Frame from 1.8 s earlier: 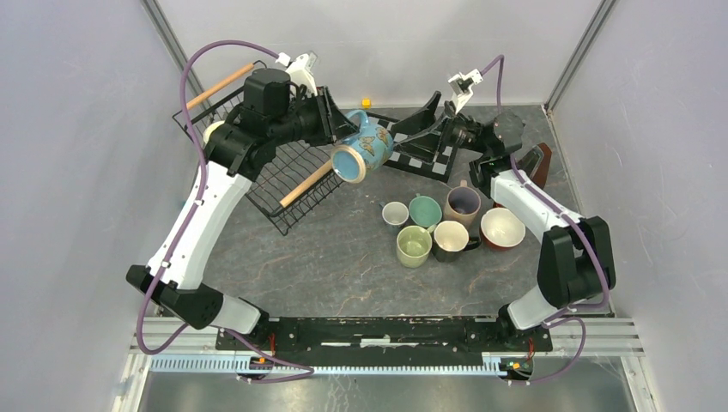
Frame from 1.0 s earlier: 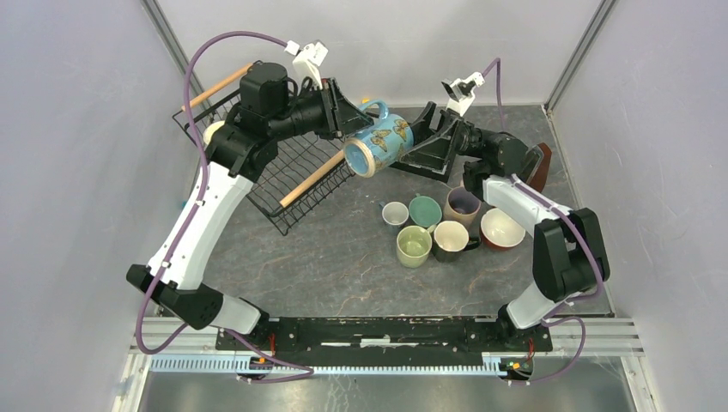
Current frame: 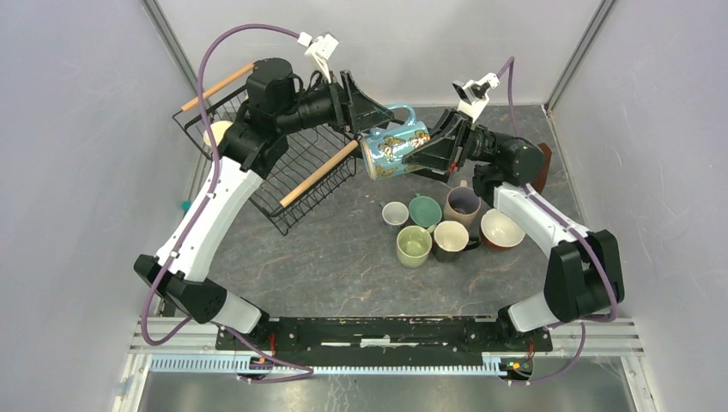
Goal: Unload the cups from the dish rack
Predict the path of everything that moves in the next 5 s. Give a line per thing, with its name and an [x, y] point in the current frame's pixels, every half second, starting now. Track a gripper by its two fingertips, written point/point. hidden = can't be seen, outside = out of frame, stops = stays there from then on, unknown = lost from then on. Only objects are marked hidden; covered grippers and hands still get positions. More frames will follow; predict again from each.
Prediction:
blue butterfly mug: [396, 148] [398, 136] [410, 143] [433, 186] [444, 199] hidden hidden [378, 239] stops
robot's left gripper: [378, 110]/[392, 113] [362, 107]/[387, 106] [354, 109]/[378, 109] [345, 139]/[368, 139] [340, 151]/[364, 151] [291, 143]/[320, 137] [270, 142]/[299, 134] [272, 143]/[302, 135] [278, 143]/[308, 135] [284, 144]/[314, 136] [287, 144]/[317, 136]
robot's right gripper: [402, 157]/[401, 155] [400, 145]/[400, 143] [409, 149]/[411, 148] [425, 191]/[428, 190] [437, 205]/[440, 203] [375, 239]/[378, 237] [359, 253]/[361, 250] [366, 254]/[368, 251] [370, 252]/[371, 250] [366, 252]/[373, 240] [359, 239]/[374, 219]

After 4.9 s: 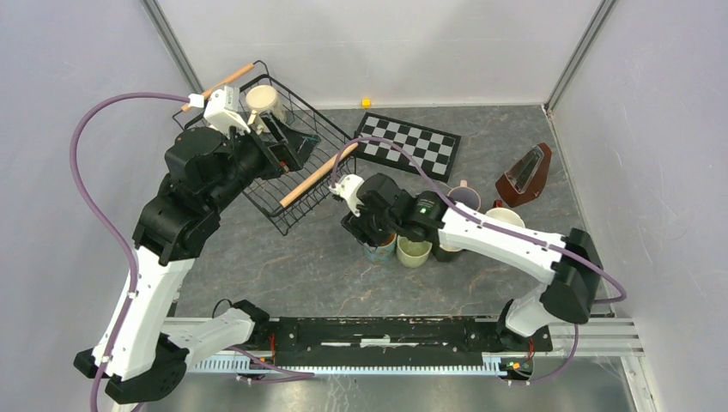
large cream floral mug: [265, 109] [265, 109] hidden hidden [265, 109] [265, 109] [265, 109] [266, 110] [268, 111] [275, 118] [281, 123]
robot's left gripper: [287, 144]/[317, 136] [286, 144]/[316, 136] [283, 154]/[316, 142] [262, 148]/[293, 132] [253, 137]/[280, 121] [246, 124]/[271, 109] [245, 118]/[268, 102] [246, 113]/[268, 98] [251, 118]/[272, 103] [260, 123]/[282, 109] [267, 127]/[289, 114]
robot's right gripper: [360, 240]/[372, 223] [367, 222]/[393, 195] [391, 212]/[421, 185] [401, 210]/[431, 183] [398, 213]/[427, 186] [392, 215]/[421, 187] [390, 216]/[418, 188] [389, 217]/[417, 189] [387, 219]/[414, 191] stops

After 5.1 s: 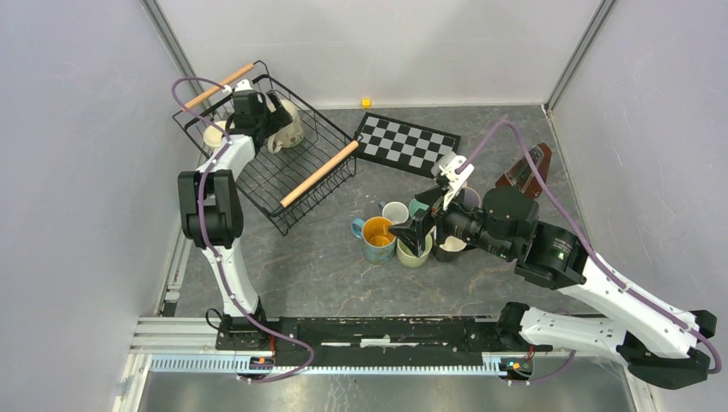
large cream floral mug: [283, 124] [288, 128] [290, 130] [291, 130] [292, 131] [293, 130] [293, 130] [291, 129] [291, 109] [300, 80] [344, 88]
robot's left gripper: [267, 130]/[290, 116] [270, 132]/[293, 122] [270, 132]/[294, 122] [268, 137]/[293, 130] [282, 144]/[303, 141] [287, 149]/[304, 146] [288, 150]/[299, 148] [290, 149]/[294, 148] [279, 130]/[284, 129] [296, 104]/[301, 104] [336, 118]/[342, 118]
robot's right gripper: [389, 225]/[414, 196] [391, 227]/[416, 198] [391, 228]/[416, 199] [392, 229]/[417, 200] [394, 231]/[418, 201] [393, 233]/[417, 204] [392, 233]/[416, 204] [388, 232]/[412, 203] [371, 221]/[395, 195] [380, 175]/[399, 156] [415, 149]/[422, 139]

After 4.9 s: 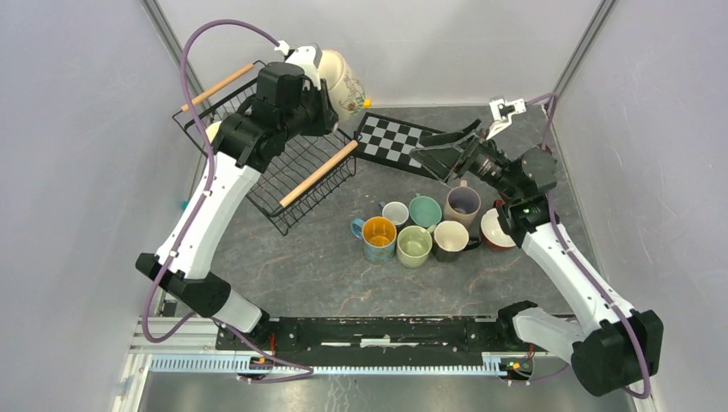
large cream floral mug: [339, 85] [384, 112] [404, 121] [420, 128] [424, 131] [428, 134] [458, 142] [510, 179] [551, 223] [547, 241] [544, 247]
robot's left gripper: [331, 116]/[336, 116] [375, 142]/[380, 142] [399, 153]/[404, 153] [416, 159]/[420, 159] [418, 162]/[422, 162] [390, 175]/[413, 175] [374, 181]/[398, 186] [372, 192]/[395, 199] [375, 199]/[397, 207] [375, 204]/[397, 212] [379, 206]/[400, 214]
robot's right gripper: [411, 150]/[421, 139] [421, 147]/[422, 136] [426, 143]/[422, 132] [427, 141]/[421, 131] [424, 137]/[424, 136] [419, 134]/[420, 134] [442, 141]/[445, 141] [494, 176]/[498, 176] [541, 216]/[545, 217] [536, 233]/[540, 234] [530, 238]/[534, 240]

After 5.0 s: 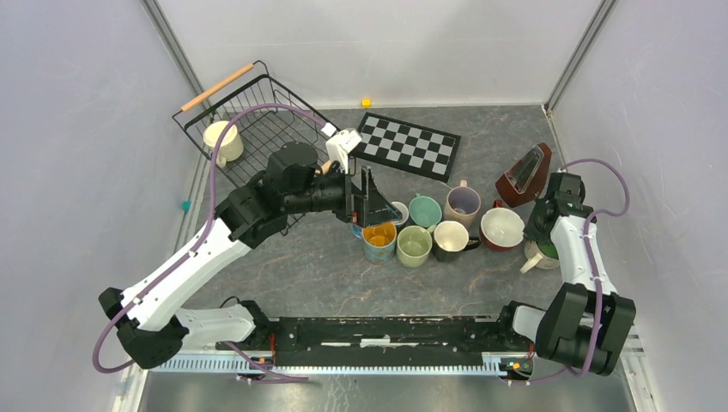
robot's left gripper: [379, 206]/[401, 214] [379, 207]/[401, 215] [380, 208]/[401, 216] [380, 208]/[401, 216] [369, 197]/[393, 205] [325, 176]/[360, 174] [267, 157]/[300, 142] [246, 154]/[273, 136] [240, 145]/[265, 128] [226, 150]/[248, 131] [226, 145]/[246, 125]
robot's right gripper: [530, 238]/[533, 240] [527, 240]/[531, 242] [531, 225]/[548, 233] [537, 202]/[562, 213] [483, 174]/[520, 180] [432, 176]/[468, 172] [429, 176]/[464, 170] [429, 176]/[464, 169] [427, 177]/[461, 169] [421, 184]/[453, 174] [416, 187]/[447, 176]

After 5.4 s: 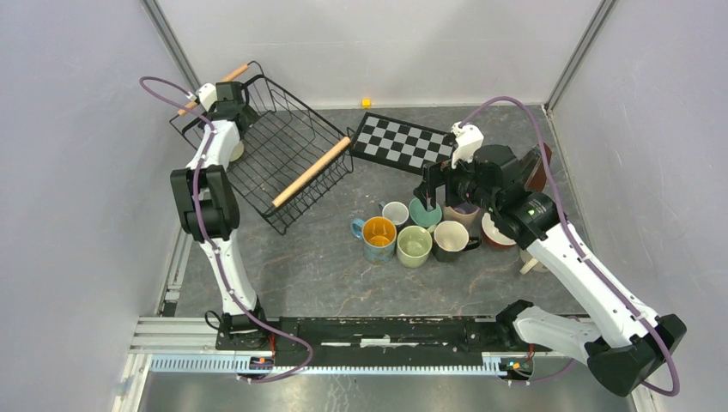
black wire dish rack: [263, 147] [262, 147] [262, 147] [262, 147] [262, 147] [274, 148] [286, 149] [292, 149] stops
small pale yellow mug: [223, 142] [220, 145] [220, 145] [220, 145] [220, 145] [229, 145] [239, 145] stops
robot's left gripper: [227, 142]/[246, 122] [227, 141]/[244, 119] [240, 148]/[259, 127] [277, 146]/[299, 126] [309, 156]/[333, 140] [323, 161]/[347, 146] [345, 166]/[370, 150] [321, 154]/[346, 138] [261, 141]/[284, 123] [243, 143]/[266, 126] [241, 142]/[263, 125]
robot's right gripper: [415, 190]/[446, 178] [414, 191]/[444, 178] [414, 195]/[444, 182] [417, 197]/[447, 184] [419, 200]/[449, 188] stops

